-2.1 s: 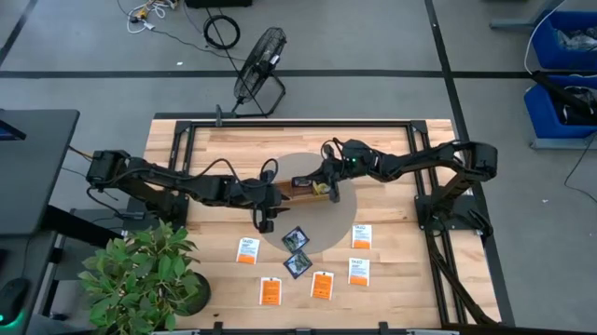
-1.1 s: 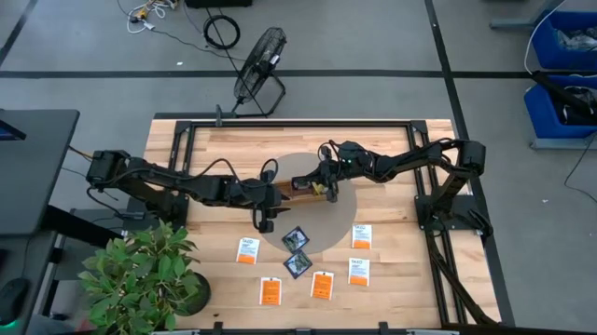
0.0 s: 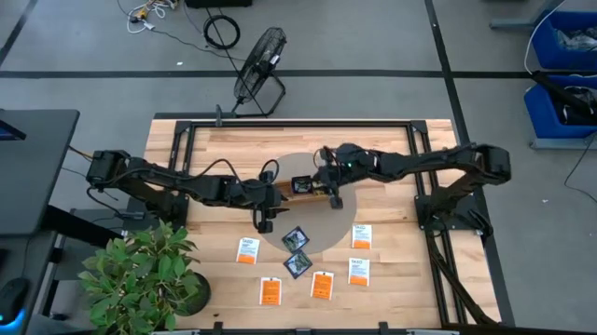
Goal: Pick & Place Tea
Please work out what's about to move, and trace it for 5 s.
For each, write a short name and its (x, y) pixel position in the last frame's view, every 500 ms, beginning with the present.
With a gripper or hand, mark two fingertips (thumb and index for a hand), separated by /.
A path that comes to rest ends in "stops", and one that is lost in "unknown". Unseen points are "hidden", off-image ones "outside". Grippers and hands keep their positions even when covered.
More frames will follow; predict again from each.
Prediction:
dark tea packet: (296, 239) (296, 239) (296, 239) (295, 240) (294, 241) (294, 241) (293, 242) (296, 240) (303, 234) (309, 226) (306, 218)
robot's left gripper: (289, 200)/(289, 209) (288, 214)/(288, 223) (290, 222)/(291, 230) (288, 225)/(290, 235) (288, 225)/(289, 235) (288, 225)/(288, 235) (288, 225)/(288, 235) (288, 225)/(288, 235) (288, 225)/(288, 235) (291, 223)/(292, 234) (304, 205)/(306, 215)
robot's right gripper: (307, 190)/(306, 184) (319, 227)/(318, 221) (319, 238)/(317, 232) (305, 242)/(302, 233) (304, 241)/(303, 229) (304, 240)/(304, 229) (305, 241)/(305, 232) (305, 241)/(305, 240) (312, 230)/(312, 230) (318, 222)/(318, 222) (316, 211)/(316, 211)

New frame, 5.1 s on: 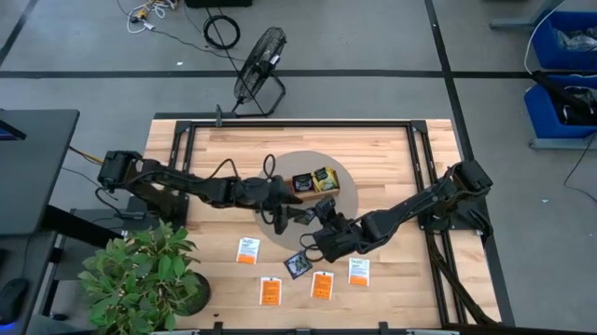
dark tea packet: (305, 216) (303, 215) (302, 214) (306, 211) (311, 207) (313, 207) (314, 207) (314, 206) (314, 204) (312, 194) (307, 183)
robot's right gripper: (315, 211)/(315, 211) (312, 211)/(312, 211) (311, 210)/(311, 210) (319, 207)/(317, 198) (330, 210)/(334, 197) (324, 212)/(327, 199) (321, 210)/(322, 197) (320, 206)/(320, 205) (320, 203)/(320, 203) (320, 193)/(320, 193) (318, 180)/(318, 180)

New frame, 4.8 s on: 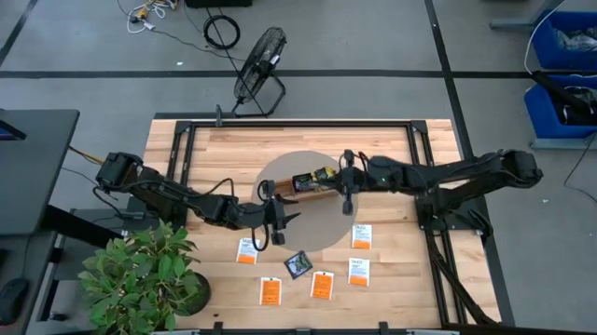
robot's left gripper: (299, 203)/(301, 213) (298, 204)/(300, 214) (298, 201)/(300, 211) (299, 193)/(303, 203) (301, 187)/(306, 197) (301, 187)/(306, 197) (301, 187)/(305, 197) (301, 188)/(305, 198) (299, 230)/(298, 239) (299, 242)/(298, 258) (300, 253)/(298, 271)
robot's right gripper: (319, 184)/(319, 184) (314, 184)/(314, 184) (306, 181)/(306, 181) (308, 179)/(308, 179) (309, 181)/(309, 181) (306, 183)/(306, 183) (306, 180)/(306, 176) (311, 185)/(310, 176) (325, 234)/(322, 224) (329, 243)/(327, 233) (331, 243)/(329, 232)

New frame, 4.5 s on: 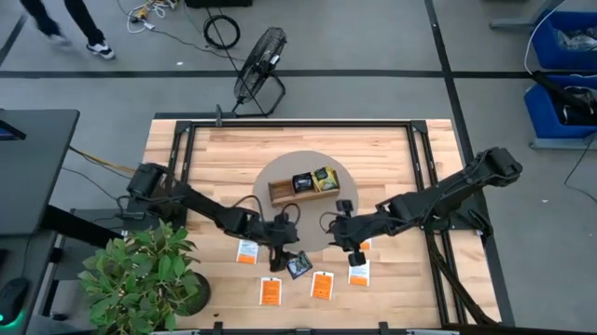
dark tea packet: (298, 264) (298, 264) (298, 264) (298, 263) (298, 259) (298, 254) (299, 241) (301, 225) (304, 222) stops
robot's left gripper: (299, 242)/(298, 258) (300, 253)/(298, 271) (297, 256)/(295, 273) (294, 258)/(293, 270) (293, 268)/(293, 269) (294, 255)/(294, 256) (297, 240)/(297, 240) (298, 222)/(299, 223) (302, 221)/(302, 222) (302, 220)/(303, 221) (294, 208)/(299, 216)
robot's right gripper: (329, 243)/(327, 233) (331, 243)/(329, 232) (330, 243)/(328, 232) (330, 243)/(328, 233) (330, 243)/(328, 233) (330, 244)/(328, 233) (327, 245)/(325, 235) (312, 227)/(312, 217) (308, 225)/(308, 214) (308, 220)/(308, 220) (314, 215)/(314, 215)

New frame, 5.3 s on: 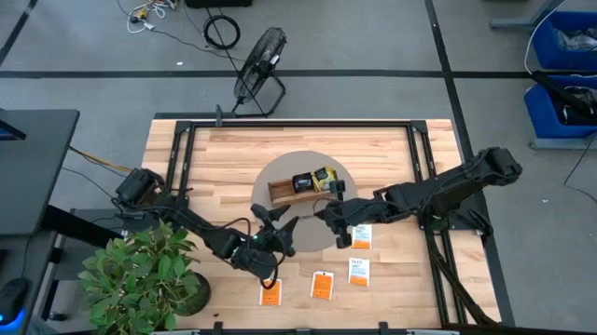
dark tea packet: (308, 217) (306, 186) stops
robot's right gripper: (315, 215)/(315, 215) (313, 183)/(313, 183) (309, 183)/(309, 183) (309, 181)/(309, 181) (310, 181)/(309, 174) (343, 203)/(342, 194) (370, 227)/(371, 218) (366, 233)/(367, 221) (366, 231)/(367, 222) (367, 229)/(367, 228) (359, 223)/(359, 223)

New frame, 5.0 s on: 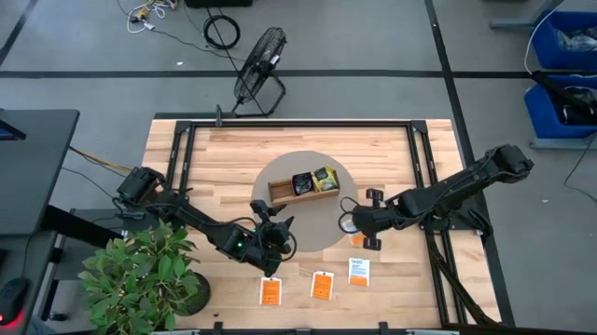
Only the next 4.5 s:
white and orange tea packet: (354, 232) (335, 210) (337, 208) (339, 206) (336, 206) (333, 205) (325, 202) (305, 202) (290, 192) (284, 184)
hand on the left: outside outside outside outside outside outside outside outside (528, 192)/(521, 199) (545, 177)/(541, 185)
robot's left gripper: (287, 204)/(293, 216) (293, 199)/(301, 211) (318, 201)/(323, 216) (330, 199)/(334, 213) (332, 195)/(335, 206) (334, 204)/(334, 204) (327, 206)/(327, 206) (306, 205)/(306, 205) (287, 194)/(287, 194) (281, 184)/(281, 184)
robot's right gripper: (359, 223)/(359, 223) (341, 202)/(341, 202) (344, 200)/(344, 200) (346, 199)/(346, 199) (342, 201)/(342, 201) (339, 201)/(339, 201) (337, 207)/(341, 198) (333, 209)/(337, 196) (326, 208)/(329, 194) (326, 209)/(328, 195)

